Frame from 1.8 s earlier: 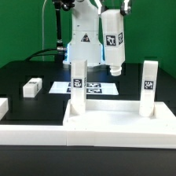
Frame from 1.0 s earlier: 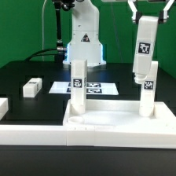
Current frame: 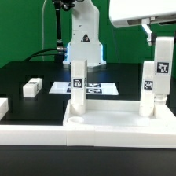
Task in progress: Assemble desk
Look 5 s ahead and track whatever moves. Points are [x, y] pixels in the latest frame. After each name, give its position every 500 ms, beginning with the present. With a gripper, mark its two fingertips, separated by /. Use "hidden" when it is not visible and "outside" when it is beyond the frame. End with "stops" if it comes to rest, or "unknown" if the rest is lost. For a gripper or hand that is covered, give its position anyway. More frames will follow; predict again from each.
white desk leg: [163, 70] [161, 78] [160, 88] [163, 93] [163, 93] [160, 94] [161, 96] stops
gripper: [158, 42]/[174, 40] [156, 50]/[173, 48] [155, 62]/[173, 61] [159, 65]/outside [160, 67]/outside [156, 69]/[173, 68] [157, 71]/[174, 71] [157, 71]/[173, 71] [147, 72]/outside [146, 71]/outside [136, 60]/[174, 60]

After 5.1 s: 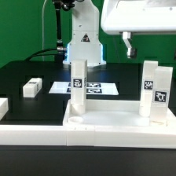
gripper: [138, 56]/[174, 57] [145, 52]/outside [143, 70]/outside [148, 81]/outside [154, 82]/[170, 83] [148, 81]/[154, 82] [153, 80]/[156, 82] [151, 78]/outside [144, 79]/outside [154, 80]/[172, 81] [153, 80]/[164, 82]

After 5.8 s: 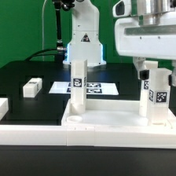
white desk leg: [159, 97] [159, 97] [159, 97] [158, 97] [161, 98] [162, 98] [162, 98] [162, 98] [162, 98] [160, 98] [160, 99]
gripper: [148, 79]/[170, 83] [143, 84]/outside [143, 74]/outside [152, 74]/[169, 74] [155, 74]/[168, 77] [157, 73]/[161, 77] [155, 74]/outside [151, 75]/outside [147, 82]/outside [156, 83]/[172, 85] [158, 82]/[169, 86]

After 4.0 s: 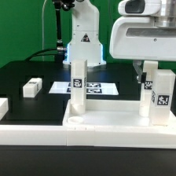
white desk leg: [162, 98] [160, 98] [160, 99] [162, 99] [161, 98] [161, 98] [161, 98] [160, 98] [159, 98] [158, 98] [162, 99]
white desk leg: [79, 83] [79, 83] [79, 83] [79, 83] [79, 83] [79, 83] [79, 83] [79, 82] [78, 80] [78, 79] [80, 77]
gripper: [147, 82]/outside [156, 83]/[172, 85] [158, 82]/[169, 86] [167, 83]/[169, 88] [161, 81]/outside [156, 82]/outside [149, 81]/outside [153, 82]/outside [153, 78]/[169, 80] [151, 80]/[161, 84] [163, 81]/[167, 85]

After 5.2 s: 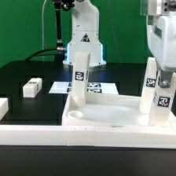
white desk leg: [163, 100] [162, 99] [161, 99] [161, 99] [161, 99] [161, 99] [159, 99] [151, 98] [149, 97] [147, 96] [147, 96]
white desk top: [113, 113] [113, 114] [113, 116] [114, 117] [114, 117] [114, 117] [113, 116] [110, 114] [108, 113] stops
white desk leg: [81, 76] [80, 78] [79, 81] [79, 83] [79, 83] [79, 83] [79, 82] [80, 79] [78, 79] stops
white desk leg: [151, 82] [150, 83] [149, 84] [149, 85] [149, 85] [149, 85] [149, 85] [149, 85] [146, 84] [145, 83] [145, 83]
gripper: [162, 81]/[165, 85] [160, 79]/[167, 89] [158, 81]/outside [148, 82]/outside [144, 84]/outside [146, 85]/outside [155, 85]/[172, 85] [142, 84]/[157, 86] [131, 83]/[152, 87] [124, 76]/[156, 82] [108, 59]/[140, 63]

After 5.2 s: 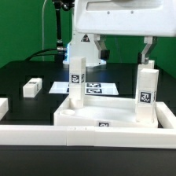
gripper: [107, 59]/[140, 63] [82, 56]/[114, 58] [66, 54]/[100, 55] [20, 61]/[51, 60] [18, 63]/[48, 61] outside/[26, 68] [8, 78]/[33, 77] [9, 81]/[34, 80] [16, 90]/[39, 90] [18, 88]/[41, 89] [24, 88]/[34, 89]

